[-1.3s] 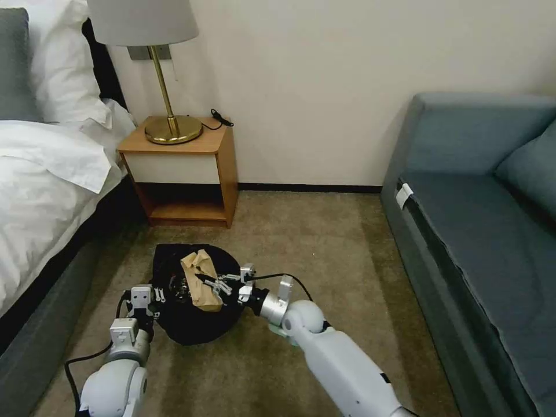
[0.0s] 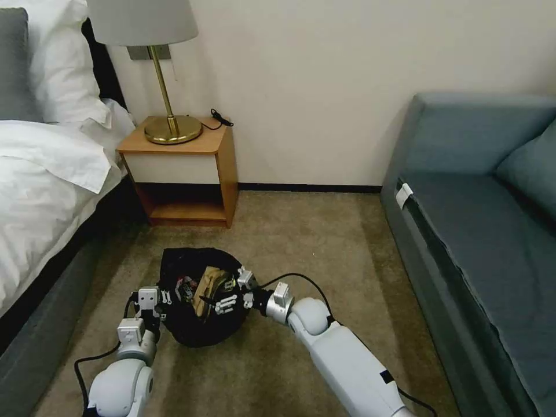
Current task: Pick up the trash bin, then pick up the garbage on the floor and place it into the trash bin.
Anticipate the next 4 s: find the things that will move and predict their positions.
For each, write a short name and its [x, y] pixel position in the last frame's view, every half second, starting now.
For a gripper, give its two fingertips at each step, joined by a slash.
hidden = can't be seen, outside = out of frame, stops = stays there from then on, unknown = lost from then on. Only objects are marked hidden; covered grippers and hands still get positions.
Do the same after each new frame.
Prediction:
trash bin with black liner: [203, 296] [195, 287] [189, 280] [187, 279] [188, 282] stops
crumpled brown paper bag: [209, 291] [195, 285] [185, 289] [179, 293] [177, 293] [175, 293] hidden hidden hidden
robot's left gripper: [166, 278]/[167, 278] [160, 280]/[161, 280] [147, 282]/[148, 282] [155, 297]/[156, 295] [149, 290]/[164, 276] [156, 248]/[194, 254] [177, 258]/[215, 266] stops
robot's right gripper: [221, 268]/[201, 296] [253, 231]/[228, 241] [299, 223]/[279, 216] [309, 231]/[288, 224] [317, 240]/[293, 234] [347, 249]/[319, 244] [369, 263]/[337, 257] stops

